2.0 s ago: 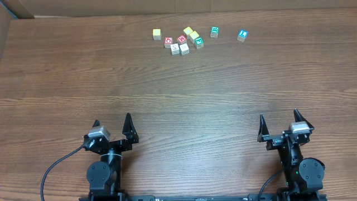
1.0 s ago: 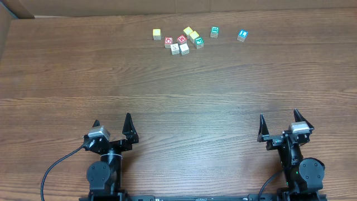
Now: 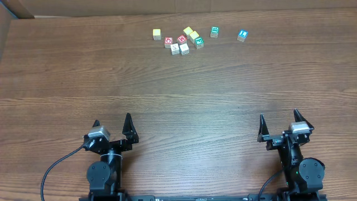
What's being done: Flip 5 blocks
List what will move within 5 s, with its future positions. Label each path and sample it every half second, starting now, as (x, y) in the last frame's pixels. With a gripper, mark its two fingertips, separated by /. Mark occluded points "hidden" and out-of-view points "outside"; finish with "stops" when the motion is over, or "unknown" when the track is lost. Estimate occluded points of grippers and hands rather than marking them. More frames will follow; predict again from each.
robot's left gripper: (100, 122)/(126, 115) (100, 122)/(126, 115) (100, 122)/(126, 115) (100, 122)/(126, 115) (100, 122)/(126, 115) (100, 122)/(126, 115) (100, 122)/(127, 116) (90, 115)/(121, 111) (93, 94)/(126, 90) (106, 85)/(135, 79) (112, 83)/(132, 79)
robot's right gripper: (262, 115)/(294, 110) (262, 115)/(294, 110) (262, 115)/(294, 110) (262, 115)/(294, 109) (262, 115)/(293, 109) (262, 115)/(293, 109) (264, 114)/(296, 109) (278, 108)/(314, 102) (274, 83)/(310, 77) (252, 57)/(283, 56) (252, 50)/(260, 52)

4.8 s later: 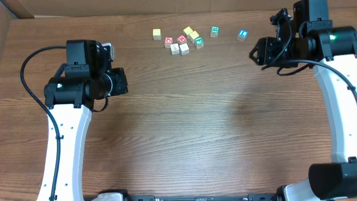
robot's left gripper: (122, 81)/(122, 81) (108, 84)/(136, 78) stops
robot's right gripper: (251, 55)/(263, 56) (241, 48)/(265, 54) (236, 39)/(259, 45) (238, 25)/(261, 32) (236, 31)/(254, 38) (240, 34)/(249, 39) (239, 31)/(250, 36) (240, 32)/(248, 36) (246, 32)/(251, 33) (228, 54)/(234, 55) (198, 91)/(204, 92)

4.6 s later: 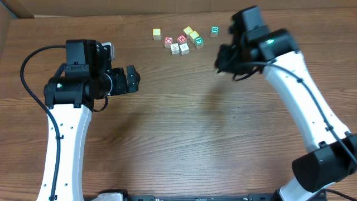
robot's right gripper: (217, 65)/(223, 66) (198, 95)/(204, 96) (193, 99)/(214, 102) (197, 110)/(215, 111) (197, 117)/(210, 114) (198, 111)/(203, 110) (199, 108)/(207, 107) (195, 101)/(212, 100) (194, 101)/(211, 98) (197, 105)/(207, 103) (200, 103)/(207, 102)

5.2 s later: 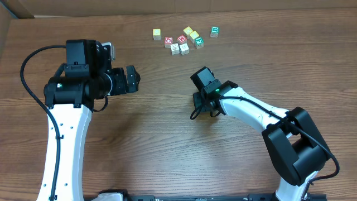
robot's right gripper: (200, 103)/(208, 101) (199, 101)/(206, 100) (197, 103)/(209, 102) (195, 58)/(216, 58) (201, 28)/(222, 27) (210, 20)/(228, 23) (210, 31)/(227, 34) (213, 33)/(221, 34) (213, 17)/(223, 18) (203, 28)/(224, 26) (213, 34)/(228, 31)

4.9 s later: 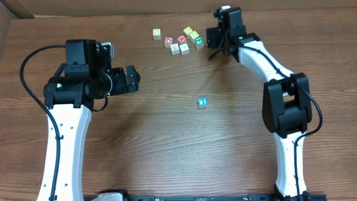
green letter B block: hidden hidden hidden hidden (208, 37) (198, 37) hidden hidden hidden hidden hidden
robot's right gripper: (208, 34)/(224, 31) (213, 38)/(226, 35) (211, 38)/(224, 33) (214, 38)/(223, 35) (212, 30)/(217, 28) (191, 66)/(198, 66) (177, 109)/(183, 108) (176, 106)/(193, 105) (173, 107)/(174, 107) (180, 122)/(181, 122) (187, 113)/(187, 113)

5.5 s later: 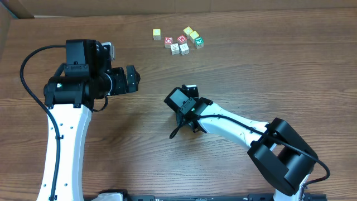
robot's right gripper: (190, 115)/(190, 114) (177, 110)/(177, 110) (183, 112)/(183, 112) (189, 110)/(189, 110) (183, 97)/(183, 97) (206, 81)/(207, 81) (204, 94)/(204, 94) (203, 96)/(203, 96) (199, 90)/(201, 90) (185, 93)/(187, 92) (185, 101)/(187, 100)

